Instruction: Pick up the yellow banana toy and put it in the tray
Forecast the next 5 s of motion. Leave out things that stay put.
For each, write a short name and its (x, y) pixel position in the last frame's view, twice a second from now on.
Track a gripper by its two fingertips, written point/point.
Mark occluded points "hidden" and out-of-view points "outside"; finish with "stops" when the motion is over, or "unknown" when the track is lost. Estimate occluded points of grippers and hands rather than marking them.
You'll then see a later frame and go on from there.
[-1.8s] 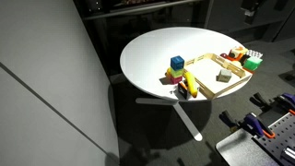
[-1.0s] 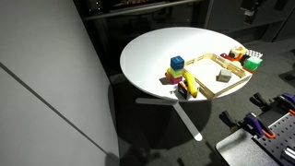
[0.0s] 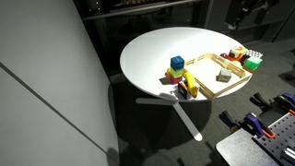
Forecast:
black robot gripper: (231, 34)/(257, 24) (215, 45)/(238, 36) (206, 54)/(226, 45) (205, 56)/(225, 48) (203, 60)/(222, 52) (195, 67)/(213, 59) (195, 75)/(212, 67) (194, 80)/(210, 72) (193, 83)/(207, 75) (193, 85)/(204, 77) (191, 86)/(202, 78)

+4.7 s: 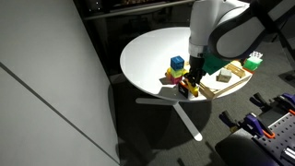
yellow banana toy: (191, 84) (192, 83) (192, 83) (192, 83) (192, 83) (194, 82) (197, 78) (201, 75) (209, 73) (214, 77) (215, 79)
black robot gripper: (193, 86)/(203, 77) (190, 86)/(201, 78) (188, 85)/(199, 78) (186, 83)/(202, 73) (187, 84)/(202, 76) (190, 85)/(200, 78) (193, 82)/(201, 76) (197, 78)/(205, 73) (205, 77)/(214, 71) (211, 77)/(222, 73) (212, 77)/(225, 71)

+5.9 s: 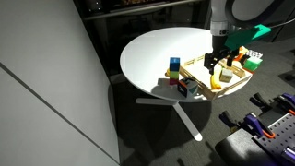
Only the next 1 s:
black robot gripper: (212, 75)/(229, 66) (224, 69)/(242, 64) (226, 58)/(242, 48)

